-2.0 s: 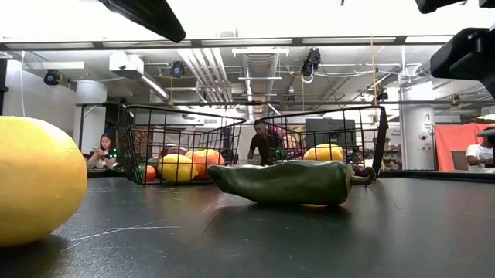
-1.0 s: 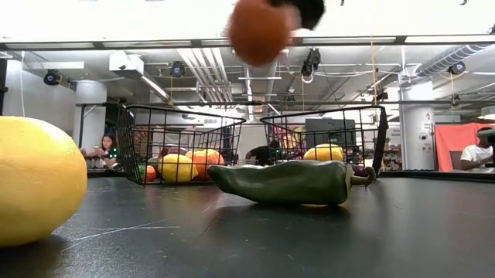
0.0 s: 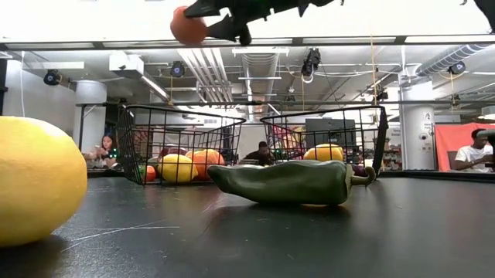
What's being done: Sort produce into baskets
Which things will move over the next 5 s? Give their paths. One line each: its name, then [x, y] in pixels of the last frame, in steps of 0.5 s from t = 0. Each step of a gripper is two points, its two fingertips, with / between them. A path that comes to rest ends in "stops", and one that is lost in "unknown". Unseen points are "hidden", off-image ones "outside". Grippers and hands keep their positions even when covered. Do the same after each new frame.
orange: [189, 25] [172, 70] [163, 104] [167, 121] [169, 135] [166, 139] [159, 152] stops
right gripper: [184, 13]/[193, 32] [165, 62]/[181, 72] [156, 98]/[176, 102] [160, 114]/[183, 117] [164, 127]/[188, 129] [163, 121]/[185, 125] [166, 102]/[182, 110] outside outside [319, 0]/[316, 10] [308, 58]/[311, 51]

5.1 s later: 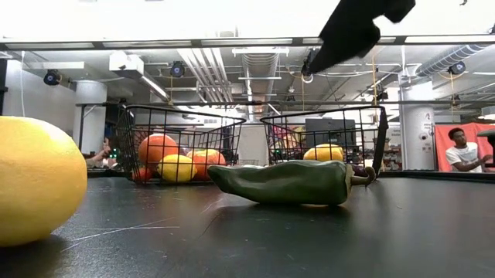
long green pepper: [286, 182] [286, 182] [284, 182] [281, 182] [274, 106] [291, 47] [325, 85] [325, 110] [323, 129] [326, 148] [332, 168]
right gripper: [305, 73]/[309, 62] [309, 143]/[316, 135] [314, 181]/[320, 174] [314, 184]/[318, 178] [310, 107]/[312, 107] [308, 44]/[317, 47] [338, 80]/[348, 80] [338, 105]/[345, 104] [337, 125]/[341, 125] [340, 142]/[343, 141] [329, 127]/[336, 127]

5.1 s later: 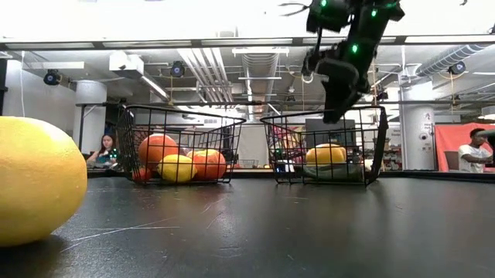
yellow lemon: [25, 181] [25, 181] [25, 181] [25, 181] [23, 180] [15, 178] [18, 165] [36, 136] [55, 106] [80, 101] [110, 112]
left gripper: outside outside outside outside [0, 51]/[87, 84] [0, 113]/[75, 128] [0, 143]/[73, 147] [0, 124]/[84, 128] [0, 104]/[96, 108] [31, 104]/[112, 107] [83, 116]/[130, 117]
right gripper: [326, 122]/[334, 123] [329, 71]/[335, 82] [331, 65]/[337, 79] [334, 59]/[338, 75] [337, 54]/[340, 73] [337, 55]/[340, 74] [337, 56]/[340, 74] [337, 56]/[340, 74] [337, 56]/[340, 74] [335, 57]/[338, 75] [332, 60]/[335, 76]

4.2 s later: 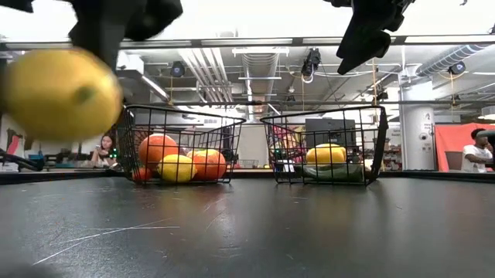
yellow lemon: [62, 94] [92, 105] [122, 116] [145, 126] [147, 157] [147, 164] stops
left gripper: [0, 97]/[101, 100] [52, 109]/[119, 111] [104, 121]/[138, 121] [145, 131]/[152, 131] [145, 131]/[152, 133] [126, 95]/[131, 93] [59, 53]/[64, 48] outside outside outside outside
right gripper: [337, 56]/[340, 74] [334, 58]/[337, 76] [331, 61]/[334, 77] [328, 63]/[332, 78] [327, 62]/[332, 78] [323, 57]/[327, 74] [320, 53]/[324, 72] [318, 47]/[321, 67] [316, 40]/[316, 61] [313, 33]/[311, 55] [311, 29]/[308, 51]

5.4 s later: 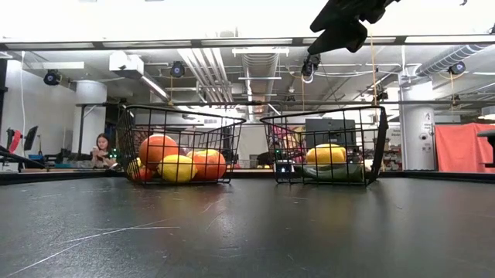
left gripper: outside outside outside [241, 0]/[236, 32] [233, 0]/[231, 19] [223, 0]/[226, 0] [233, 0]/[236, 2] stops

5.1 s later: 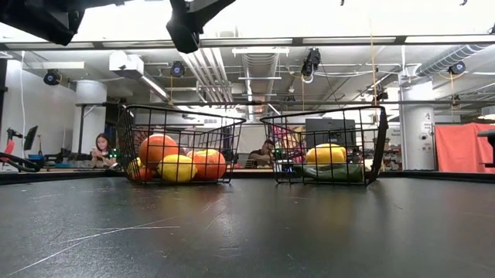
red bell pepper: hidden [309, 44] [334, 89] [353, 128] [353, 145] [353, 158] stops
yellow bell pepper: [325, 161] [325, 161] [325, 161] [323, 161] [316, 161] [311, 161] stops
left gripper: [235, 0]/[237, 0] [235, 0]/[237, 0] [233, 0]/[235, 0] [231, 0]/[234, 0] [232, 0]/[235, 0] [233, 0]/[236, 1] [232, 0]/[235, 6] [228, 0]/[231, 15] [204, 1]/[206, 23] [157, 5]/[157, 33] [127, 18]/[134, 44]
right gripper: outside [308, 29]/[325, 33] [329, 76]/[343, 77] [346, 115]/[357, 115] [346, 125]/[356, 124] [343, 130]/[353, 129] [318, 80]/[325, 87] [293, 19]/[289, 40] [311, 11]/[302, 31] [348, 0]/[335, 17] [385, 0]/[369, 19]

